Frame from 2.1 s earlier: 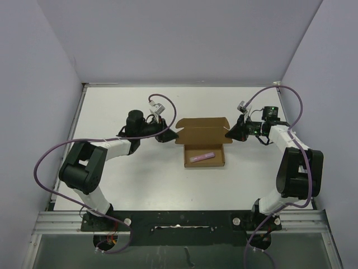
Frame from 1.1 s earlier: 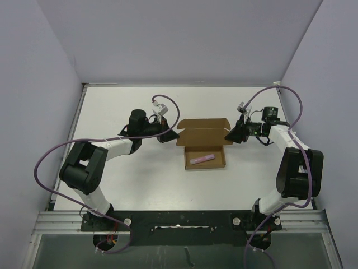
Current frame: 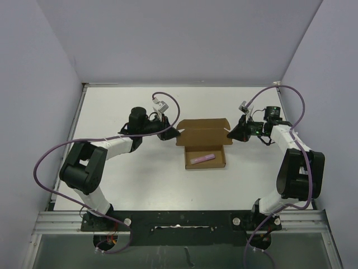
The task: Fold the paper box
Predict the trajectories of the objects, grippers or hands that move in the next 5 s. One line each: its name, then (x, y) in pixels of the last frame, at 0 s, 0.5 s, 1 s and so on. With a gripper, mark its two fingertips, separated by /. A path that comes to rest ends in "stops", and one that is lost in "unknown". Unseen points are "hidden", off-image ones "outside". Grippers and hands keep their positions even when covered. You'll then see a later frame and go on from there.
brown cardboard box: (204, 142) (204, 142) (204, 142) (202, 134) (203, 129) (205, 129) (205, 131) (206, 134) (207, 137) (208, 141) (208, 143)
pink rectangular bar: (202, 159) (202, 159) (202, 160) (199, 148) (199, 142) stops
robot's left gripper: (179, 133)/(180, 134) (179, 134)/(181, 135) (181, 136)/(181, 136) (182, 130)/(183, 131) (185, 121)/(186, 122) (186, 122)/(186, 122) (186, 123)/(187, 123) (186, 127)/(187, 127) (187, 132)/(188, 132) (187, 136)/(188, 136) (187, 139)/(190, 140)
robot's right gripper: (227, 135)/(228, 135) (227, 136)/(227, 135) (226, 136)/(226, 135) (224, 130)/(224, 129) (223, 124)/(224, 123) (221, 124)/(223, 123) (220, 126)/(222, 125) (220, 131)/(222, 130) (220, 136)/(222, 135) (221, 141)/(224, 139) (221, 141)/(225, 139)

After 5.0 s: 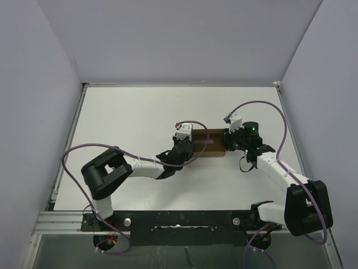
brown cardboard box: (208, 143) (206, 143) (205, 144) (204, 145) (204, 145) (204, 146) (204, 146) (204, 146) (202, 146) stops
robot's left gripper: (187, 140)/(191, 140) (183, 140)/(192, 141) (177, 136)/(194, 141) (181, 116)/(193, 120) (192, 128)/(199, 130) (193, 131)/(199, 133) (192, 131)/(199, 134) (192, 131)/(199, 133) (193, 134)/(199, 136) stops
robot's right gripper: (222, 141)/(225, 139) (222, 141)/(224, 140) (223, 140)/(224, 140) (222, 140)/(224, 140) (222, 141)/(224, 140) (224, 146)/(227, 143) (235, 142)/(237, 140) (229, 141)/(229, 140) (221, 141)/(221, 140) (224, 141)/(225, 141) (219, 144)/(219, 144)

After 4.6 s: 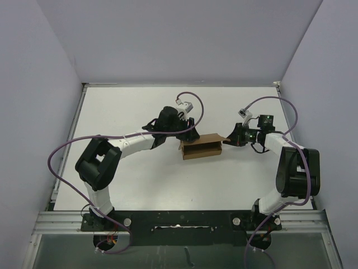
robot's left gripper: (193, 134)/(199, 136) (194, 136)/(200, 138) (193, 136)/(200, 138) (187, 124)/(194, 127) (165, 147)/(170, 147) (173, 150)/(177, 149) (176, 150)/(179, 150) (176, 150)/(180, 150) (174, 151)/(178, 151) (167, 147)/(173, 147) (172, 140)/(181, 140)
robot's right gripper: (223, 142)/(224, 141) (218, 144)/(219, 144) (219, 144)/(220, 144) (220, 143)/(221, 143) (220, 144)/(220, 144) stops

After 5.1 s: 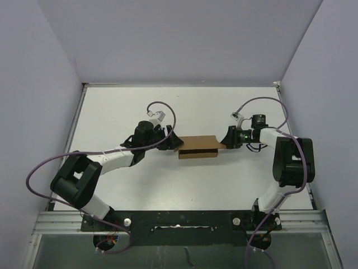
robot's left gripper: (174, 142)/(183, 142) (174, 148)/(182, 148) (174, 148)/(182, 148) (174, 149)/(182, 149) (173, 150)/(182, 150) (167, 143)/(181, 144) (164, 149)/(177, 147) (168, 153)/(180, 149) (173, 152)/(184, 147) (181, 151)/(189, 146) (183, 148)/(187, 144)
robot's right gripper: (217, 147)/(220, 146) (218, 147)/(220, 146) (225, 139)/(227, 138) (213, 143)/(213, 143) (213, 144)/(215, 143) (216, 139)/(219, 137) (213, 143)/(216, 143) (216, 143)/(218, 144) (218, 143)/(219, 144) stops

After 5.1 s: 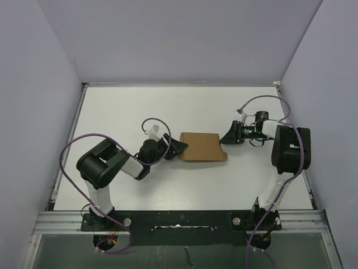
brown cardboard box: (201, 147) (200, 146) (199, 145) (197, 143) (196, 142) (198, 143) (200, 143) (202, 137) (205, 131) (206, 139) (205, 145)
robot's left gripper: (183, 149)/(187, 145) (182, 150)/(186, 146) (181, 147)/(185, 141) (181, 148)/(184, 140) (181, 148)/(184, 140) (182, 148)/(185, 140) (182, 150)/(187, 137) (175, 145)/(182, 131) (164, 142)/(176, 137) (162, 146)/(176, 146) (168, 151)/(181, 148)
robot's right gripper: (220, 142)/(223, 142) (221, 133)/(226, 124) (205, 157)/(206, 134) (200, 159)/(199, 138) (198, 154)/(197, 135) (196, 150)/(195, 138) (196, 149)/(196, 139) (199, 145)/(200, 135) (206, 134)/(211, 124) (203, 137)/(206, 134) (201, 141)/(203, 144)

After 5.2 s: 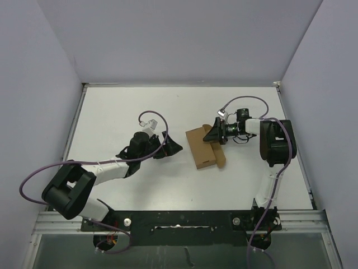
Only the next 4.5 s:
brown cardboard box: (205, 147) (205, 147) (204, 148) (194, 153) (192, 154) (193, 154) (193, 153) (191, 151) stops
robot's left gripper: (169, 150)/(182, 147) (169, 150)/(182, 148) (174, 150)/(187, 148) (168, 152)/(182, 152) (161, 149)/(175, 149) (163, 154)/(176, 155) (165, 154)/(178, 155) (167, 155)/(180, 156) (170, 153)/(181, 153) (171, 154)/(180, 154)
robot's right gripper: (203, 140)/(208, 143) (221, 138)/(225, 138) (212, 148)/(212, 148) (203, 153)/(204, 152) (210, 172)/(207, 152) (206, 184)/(199, 168) (202, 179)/(199, 172) (201, 171)/(201, 168) (201, 169)/(200, 168) (200, 167)/(200, 166)

